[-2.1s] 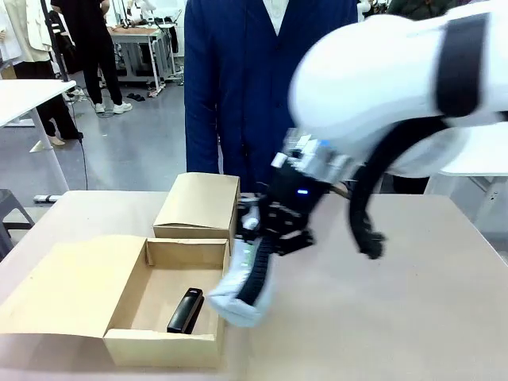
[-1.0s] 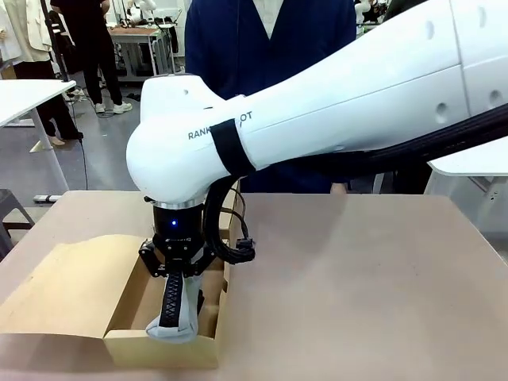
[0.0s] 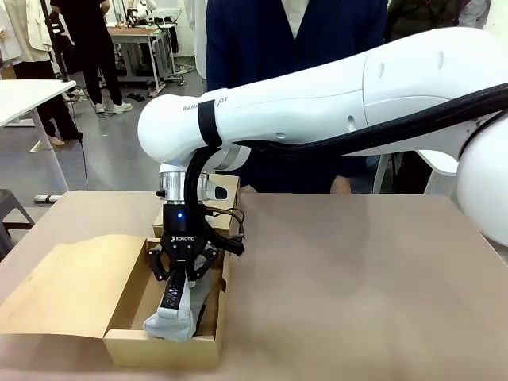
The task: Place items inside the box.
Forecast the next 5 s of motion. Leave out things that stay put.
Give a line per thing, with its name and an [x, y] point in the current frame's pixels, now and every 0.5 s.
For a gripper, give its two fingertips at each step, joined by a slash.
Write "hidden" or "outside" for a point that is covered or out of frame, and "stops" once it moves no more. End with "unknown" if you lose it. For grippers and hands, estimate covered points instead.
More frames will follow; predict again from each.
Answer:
grey pencil case with black zipper: [179, 297] [163, 290] [166, 295] [169, 297] [171, 294] stops
robot's right gripper: [188, 301]/[184, 301] [167, 286]/[164, 285] [176, 303]/[172, 303] [196, 299]/[155, 294] [199, 281]/[165, 276] [230, 245]/[187, 224] [232, 248]/[188, 227] [293, 160]/[267, 115] [439, 160]/[445, 104] [438, 199]/[428, 148] [447, 191]/[441, 139]

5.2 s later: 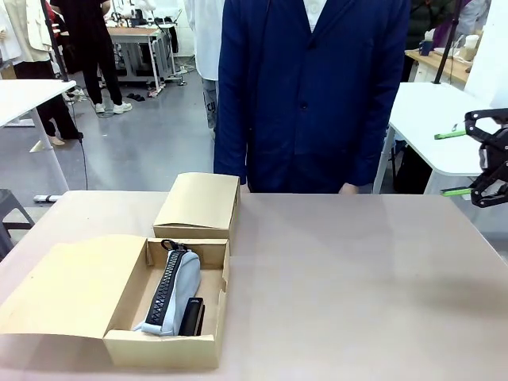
grey pencil case with black zipper: [171, 293] [171, 293] [171, 293] [171, 293] [171, 293] [171, 293] [171, 293] [171, 293] [174, 294] [179, 295] [184, 297]
cardboard box with hinged lid: [129, 298] [129, 298] [129, 298] [129, 298] [129, 298] [129, 298] [129, 298] [129, 298] [132, 295] [139, 290] [145, 285]
black stapler: [191, 320] [191, 320] [191, 320] [191, 320] [191, 320] [191, 320] [191, 320] [191, 320] [195, 321] [200, 322] [205, 324]
robot's left gripper: outside outside [37, 143]/[27, 139] [44, 214]/[39, 198] [42, 232]/[36, 218] [53, 244]/[58, 220] [33, 262]/[51, 232] [36, 290]/[58, 260] [60, 297]/[86, 268] [66, 269]/[94, 238] [79, 246]/[105, 214]

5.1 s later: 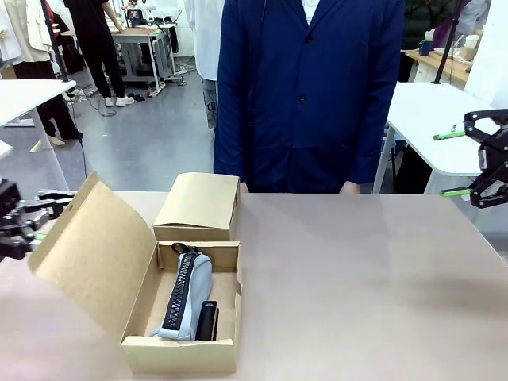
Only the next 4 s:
cardboard box with hinged lid: [146, 284] [178, 296] [186, 300] stops
robot's left gripper: [89, 247]/[115, 216] [153, 242]/[169, 216] [149, 243]/[166, 214] [198, 249]/[211, 216] [234, 294]/[249, 258] [238, 302]/[251, 266] [228, 269]/[241, 236] [131, 192]/[148, 191] [68, 196]/[90, 214]

